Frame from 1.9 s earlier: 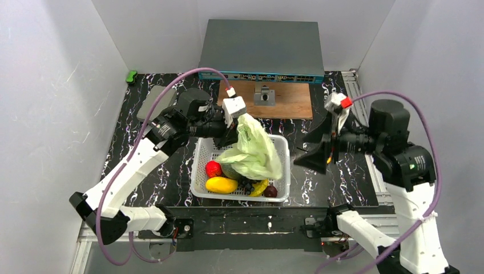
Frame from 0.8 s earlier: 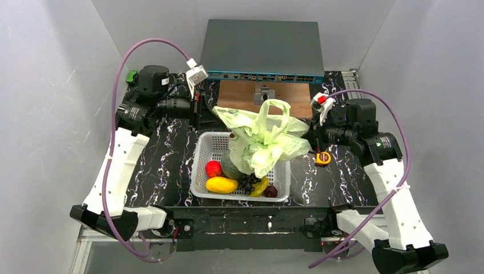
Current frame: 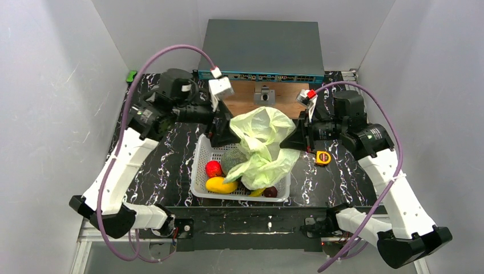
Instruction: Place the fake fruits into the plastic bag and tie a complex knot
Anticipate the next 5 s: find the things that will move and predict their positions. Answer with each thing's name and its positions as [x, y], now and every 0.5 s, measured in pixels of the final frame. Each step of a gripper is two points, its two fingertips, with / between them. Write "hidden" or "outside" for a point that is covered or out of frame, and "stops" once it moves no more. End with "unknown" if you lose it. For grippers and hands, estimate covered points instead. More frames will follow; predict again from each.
light green plastic bag: [263, 147] [262, 149] [266, 153] [258, 158] [255, 161] [249, 178] [247, 181] [254, 167] [258, 156] [263, 166] [252, 171]
robot's left gripper: [233, 117]/[240, 140] [231, 134]/[231, 134] [210, 126]/[215, 149] [251, 122]/[255, 148] [239, 148]/[239, 148] [240, 160]/[240, 160] [242, 156]/[242, 156] [235, 149]/[231, 161] [217, 124]/[220, 158] [250, 155]/[250, 155] [238, 151]/[238, 151]
robot's right gripper: [281, 144]/[281, 144] [285, 135]/[285, 135] [286, 130]/[286, 130] [274, 138]/[274, 138] [291, 119]/[299, 109] [267, 146]/[272, 139] [262, 162]/[264, 157] [268, 141]/[268, 141] [274, 131]/[274, 131] [266, 137]/[266, 137] [289, 130]/[301, 120]

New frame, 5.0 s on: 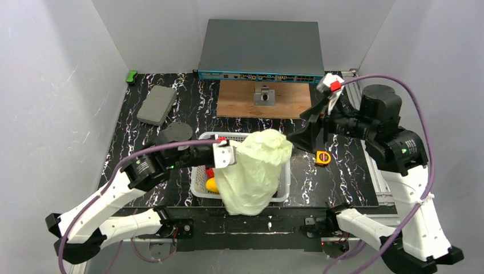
light green plastic bag: [252, 171] [253, 171] [255, 171] [260, 166] [266, 160] [269, 156] [267, 160] [261, 148] [258, 145] [258, 146] [254, 153]
robot's left gripper: [239, 150]/[239, 150] [240, 148]/[240, 148] [240, 150]/[240, 150] [218, 122]/[225, 150] [244, 132]/[242, 160] [253, 155]/[252, 171] [219, 151]/[221, 168] [257, 125]/[259, 152] [242, 112]/[242, 112] [223, 112]/[223, 112] [227, 113]/[227, 113]
robot's right gripper: [286, 135]/[299, 117] [281, 145]/[288, 145] [277, 147]/[277, 147] [297, 160]/[297, 160] [293, 162]/[293, 162] [289, 142]/[289, 142] [299, 137]/[299, 137] [290, 141]/[290, 141] [296, 137]/[296, 137] [301, 138]/[302, 136] [303, 160]/[310, 128]

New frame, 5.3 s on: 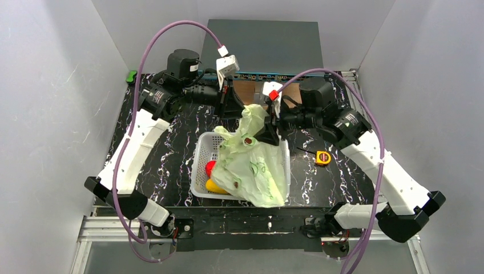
light green plastic bag: [250, 160] [258, 154] [258, 157] [251, 145] [241, 124] [236, 131] [246, 147] [246, 148] [248, 144] [250, 141] [252, 138]
robot's left gripper: [250, 115]/[250, 115] [230, 98]/[235, 117] [242, 118]/[240, 145] [216, 123]/[216, 123] [223, 120]/[223, 120] [228, 135]/[228, 135] [230, 131]/[230, 131] [198, 100]/[201, 104] [199, 132]/[207, 135] [203, 127]/[208, 124] [218, 132]/[218, 132]
robot's right gripper: [253, 138]/[256, 126] [272, 139]/[272, 139] [269, 152]/[269, 152] [281, 141]/[287, 113] [276, 138]/[283, 113] [271, 110]/[281, 90] [266, 98]/[266, 98] [300, 103]/[300, 103] [300, 117]/[300, 117] stops

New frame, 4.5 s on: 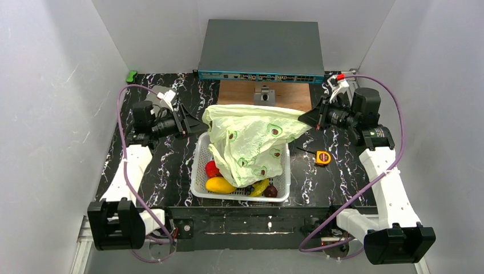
light green plastic bag: [250, 141] [252, 138] [254, 134] [251, 133] [251, 132] [252, 129] [253, 125] [251, 127] [256, 128] [271, 122] [269, 120]
robot's left gripper: [201, 129]/[208, 127] [219, 134]/[222, 132] [182, 113]/[182, 113] [159, 110]/[171, 108] [208, 141]/[207, 166] [216, 151]/[216, 151] [216, 149]/[216, 150] [206, 147]/[206, 147] [220, 133]/[220, 133] [267, 103]/[267, 103] [285, 91]/[285, 91]
robot's right gripper: [300, 117]/[300, 117] [300, 115]/[300, 115] [309, 105]/[309, 105] [293, 96]/[312, 91] [297, 154]/[311, 140] [286, 174]/[294, 153] [273, 174]/[278, 153] [281, 154]/[281, 154] [300, 148]/[311, 129] [297, 132]/[314, 110] [267, 119]/[285, 100]

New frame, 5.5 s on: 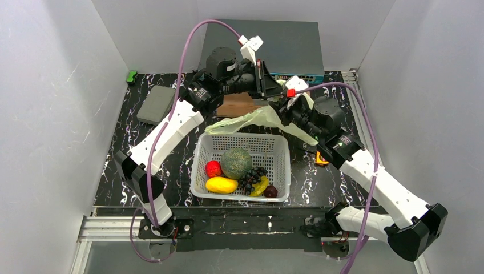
light green plastic bag: [269, 118] [271, 121] [273, 125] [275, 129] [276, 132] [277, 136] [277, 136] [283, 143] [283, 144] [285, 141] [286, 140]
robot's left gripper: [285, 91]/[286, 91] [230, 105]/[242, 120] [233, 128]/[239, 140] [208, 114]/[208, 114] [238, 107]/[238, 107] [243, 108]/[243, 108] [229, 98]/[229, 98] [253, 96]/[253, 96] [225, 98]/[235, 116] [226, 154]/[224, 175] [253, 167]/[248, 186]
robot's right gripper: [270, 101]/[271, 101] [283, 120]/[283, 120] [280, 133]/[280, 133] [307, 167]/[307, 167] [301, 150]/[318, 126] [262, 129]/[278, 109] [302, 126]/[302, 126] [298, 146]/[298, 146] [304, 156]/[304, 156] [306, 150]/[306, 150] [305, 149]/[305, 149]

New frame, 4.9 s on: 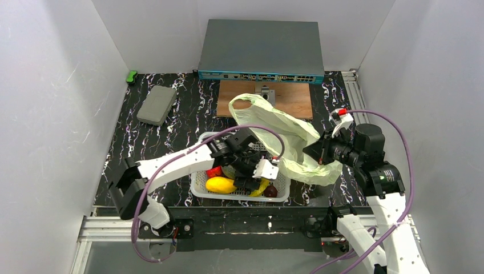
bunch of dark grapes: [253, 179] [250, 180] [252, 161] [266, 139] [285, 132] [293, 149] [296, 158] stops
robot's left gripper: [259, 169]/[253, 187] [247, 177]/[246, 178] [244, 156]/[244, 156] [268, 123]/[268, 124] [282, 123]/[282, 123] [297, 139]/[298, 143] [285, 129]/[287, 152] [250, 138]/[251, 165] [251, 168]/[254, 187] [257, 172]/[262, 191] [254, 177]/[257, 188]

